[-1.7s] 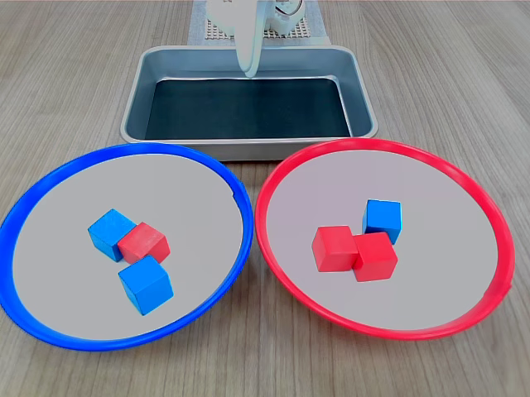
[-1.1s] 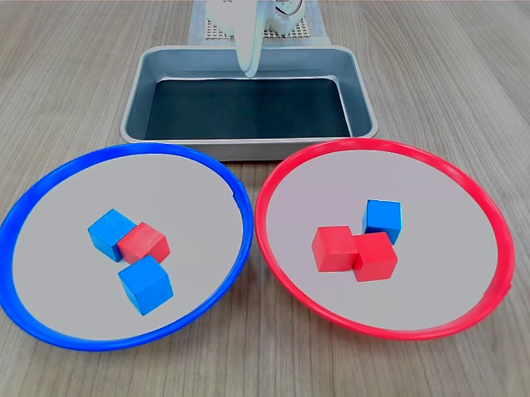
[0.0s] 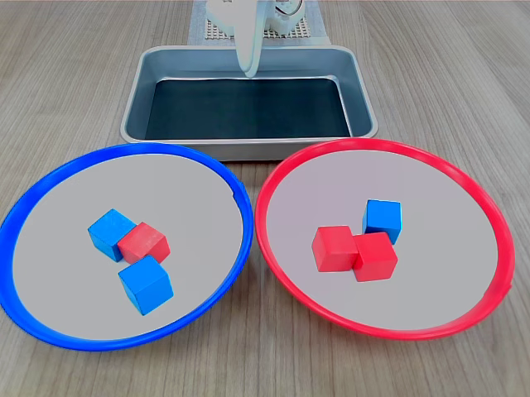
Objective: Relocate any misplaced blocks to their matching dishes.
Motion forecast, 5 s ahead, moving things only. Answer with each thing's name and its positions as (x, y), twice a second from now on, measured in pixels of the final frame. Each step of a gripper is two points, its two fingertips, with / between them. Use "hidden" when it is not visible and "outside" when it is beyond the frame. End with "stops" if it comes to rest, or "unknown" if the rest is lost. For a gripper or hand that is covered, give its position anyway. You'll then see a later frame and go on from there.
blue cube: (382, 221) (382, 221) (382, 221) (382, 221) (382, 221) (382, 221) (382, 221) (382, 221) (330, 206) (266, 188) (202, 170)
white robot gripper: (246, 71)/(250, 76) (248, 69)/(250, 68) (250, 66)/(250, 60) (270, 42)/(288, 38) (324, 94)/(370, 89) (321, 171)/(402, 176) (339, 209)/(415, 216) (350, 226)/(412, 232) (303, 210)/(358, 223) (242, 188)/(291, 210) (181, 165)/(224, 197)

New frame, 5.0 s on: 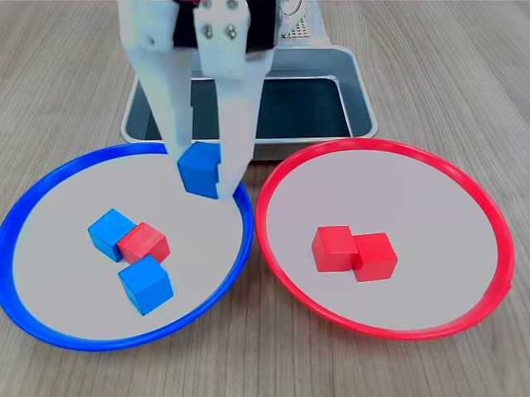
blue cube: (202, 170) (193, 216) (185, 261) (185, 261) (185, 261) (185, 261) (177, 269) (170, 275) (166, 280) (163, 286) (163, 286)
red cube: (144, 246) (141, 246) (138, 246) (138, 246) (138, 246) (138, 246) (136, 249) (133, 251) (131, 252) (127, 251) (126, 251)
blue cube: (113, 235) (111, 234) (110, 233) (110, 233) (110, 233) (110, 233) (104, 238) (99, 243) (94, 255) (84, 265) (81, 267)
blue cube: (146, 285) (146, 285) (146, 285) (146, 285) (146, 285) (146, 285) (135, 289) (127, 292) (124, 291) (120, 291) (119, 290)
white robot gripper: (181, 165)/(224, 197) (172, 204)/(219, 238) (162, 243)/(214, 279) (160, 190)/(215, 217) (150, 171)/(200, 191) (136, 200)/(184, 219) (126, 221)/(174, 242) (117, 224)/(166, 249) (107, 230)/(157, 256) (100, 239)/(147, 262) (103, 239)/(151, 262)

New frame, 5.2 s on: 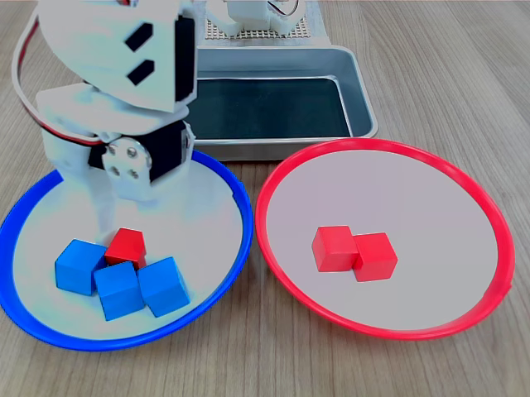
blue cube: (163, 286) (161, 283) (159, 273) stops
red cube: (127, 251) (124, 247) (176, 187) (321, 156) (347, 200) (348, 214) (351, 218) stops
blue cube: (81, 267) (80, 262) (93, 262) stops
white robot gripper: (106, 237)/(155, 261) (109, 231)/(147, 257) (154, 179)/(201, 209) (297, 163)/(345, 177) (325, 204)/(367, 216) (319, 165)/(351, 171) (313, 103)/(335, 100) (291, 51)/(298, 38) (269, 39)/(266, 28) (264, 66)/(263, 58) (261, 79)/(258, 71)

